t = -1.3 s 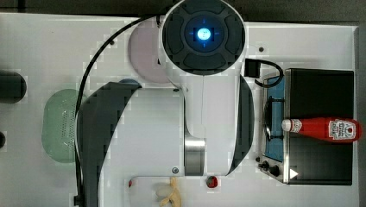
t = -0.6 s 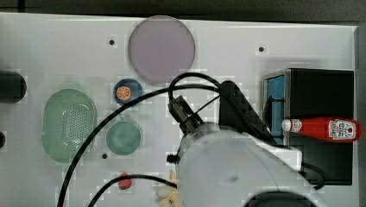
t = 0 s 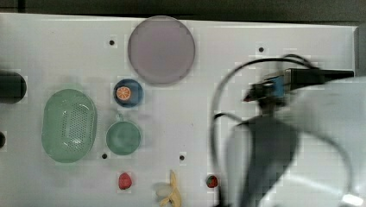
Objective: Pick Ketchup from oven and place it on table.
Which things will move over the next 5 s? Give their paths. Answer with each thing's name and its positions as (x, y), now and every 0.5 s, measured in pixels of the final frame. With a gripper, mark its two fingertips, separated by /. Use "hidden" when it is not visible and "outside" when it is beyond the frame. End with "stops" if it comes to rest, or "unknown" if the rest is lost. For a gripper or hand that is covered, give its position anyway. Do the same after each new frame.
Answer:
red ketchup bottle: (324, 129) (324, 129) (324, 129) (322, 125) (316, 119) (307, 112) (289, 106) hidden hidden hidden hidden
gripper: (275, 134)/(264, 99) (346, 148)/(349, 114) (348, 147)/(349, 115) (336, 138)/(337, 108) (339, 141)/(341, 120) (332, 124)/(330, 97) (249, 91)/(238, 69) (196, 101)/(182, 86) (209, 119)/(199, 105) (205, 122)/(190, 104) (205, 84)/(186, 60)

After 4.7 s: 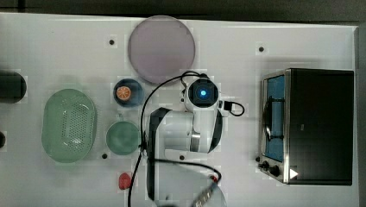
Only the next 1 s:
gripper: (205, 116)/(190, 97) (220, 63)/(196, 28) (225, 111)/(200, 79)

